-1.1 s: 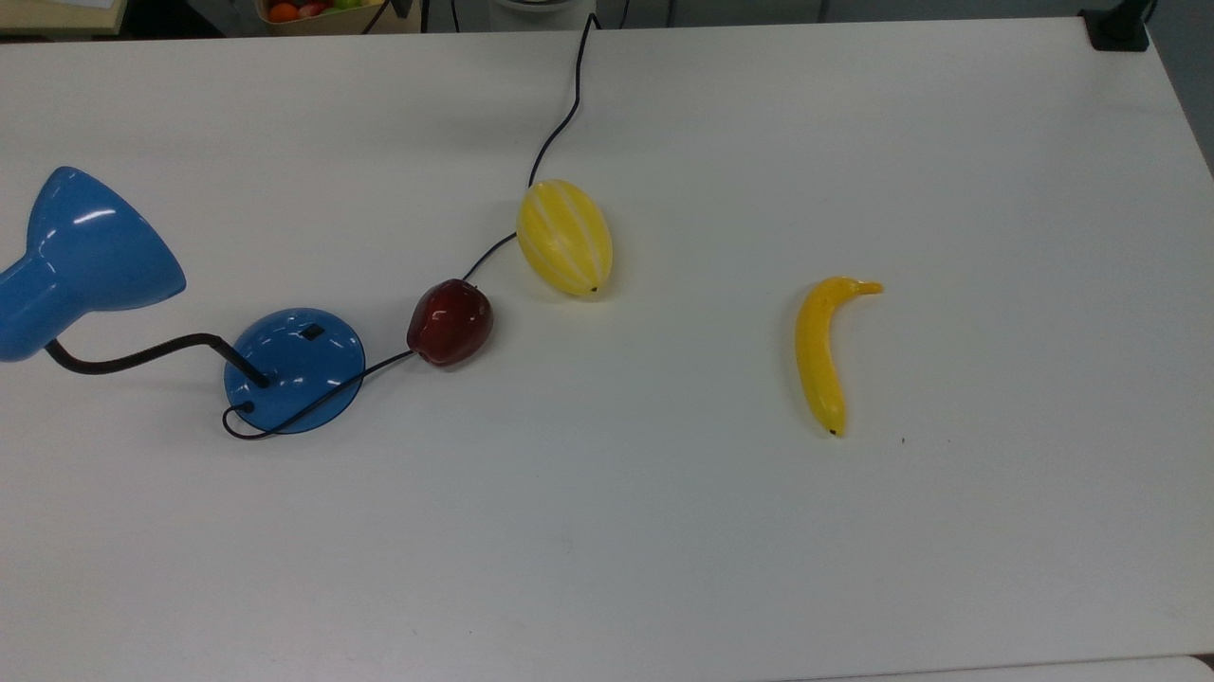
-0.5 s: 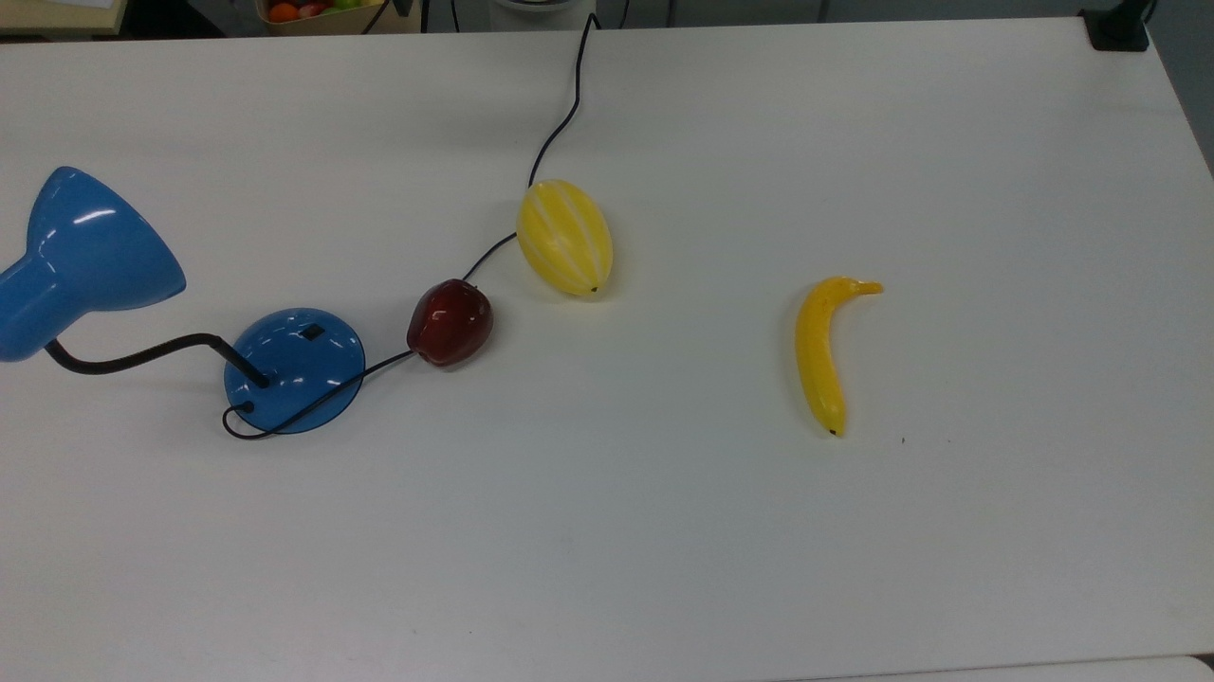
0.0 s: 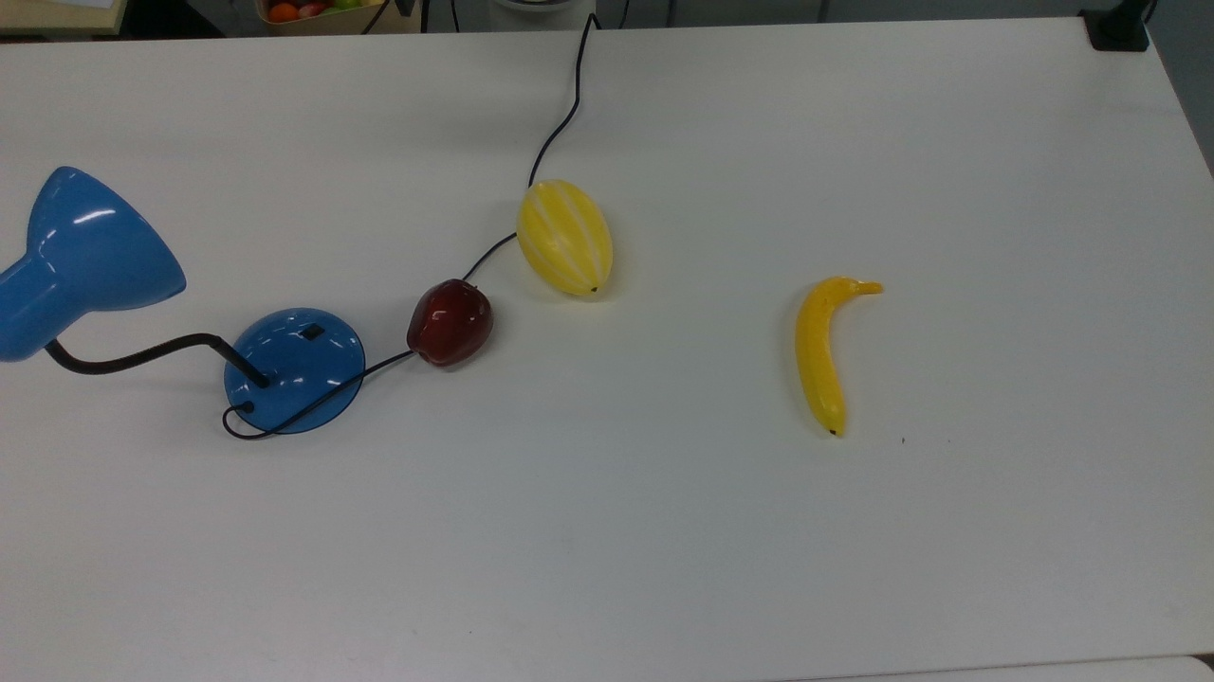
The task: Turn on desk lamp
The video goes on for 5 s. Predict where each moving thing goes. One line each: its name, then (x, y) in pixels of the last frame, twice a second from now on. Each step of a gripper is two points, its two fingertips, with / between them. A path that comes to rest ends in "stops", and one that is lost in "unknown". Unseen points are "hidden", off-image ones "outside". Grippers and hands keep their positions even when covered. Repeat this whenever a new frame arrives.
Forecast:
gripper: (312, 5)/(401, 15) (315, 6)/(404, 15) outside/(415, 2) outside/(407, 5) (357, 20)/(358, 20) (340, 71)/(341, 72) (334, 117)/(335, 118) (315, 211)/(316, 211) (297, 268)/(297, 268) (311, 314)/(312, 314) (312, 324)/(313, 325)

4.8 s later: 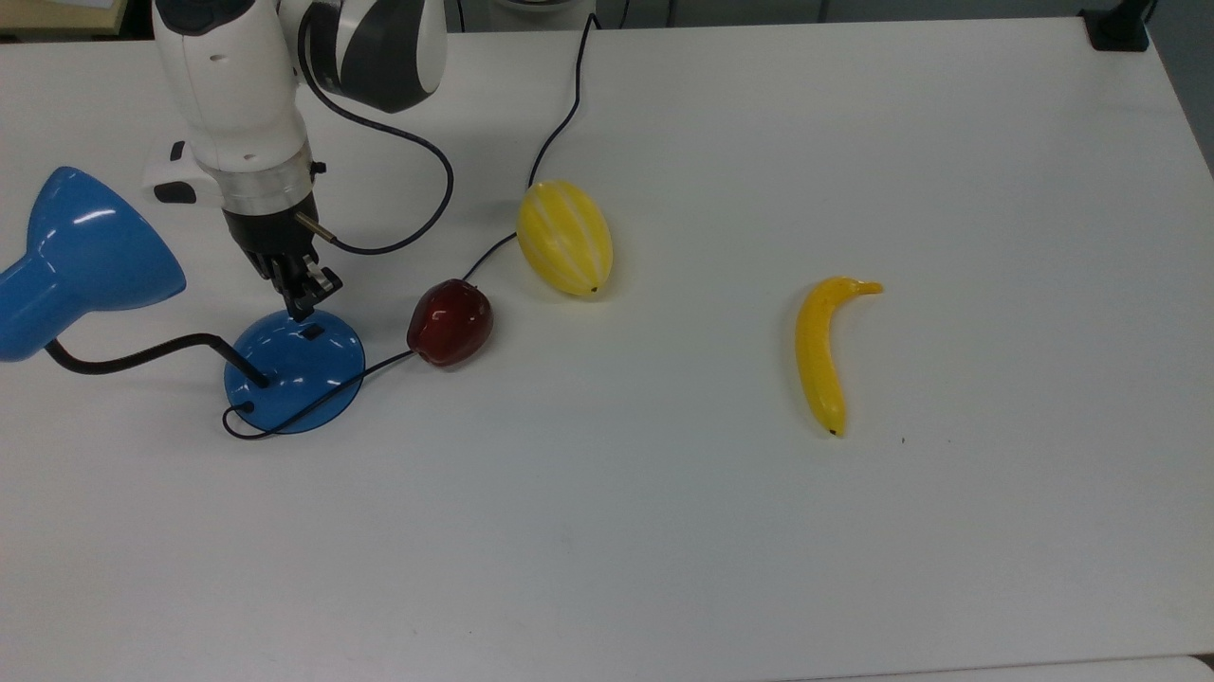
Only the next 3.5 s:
gripper: (307, 321)/(307, 322) (320, 334)/(320, 334) (319, 338)/(320, 339) (318, 340)/(319, 340) (318, 341)/(319, 341) (317, 341)/(317, 341) (308, 307)/(309, 307) (346, 185)/(347, 186)

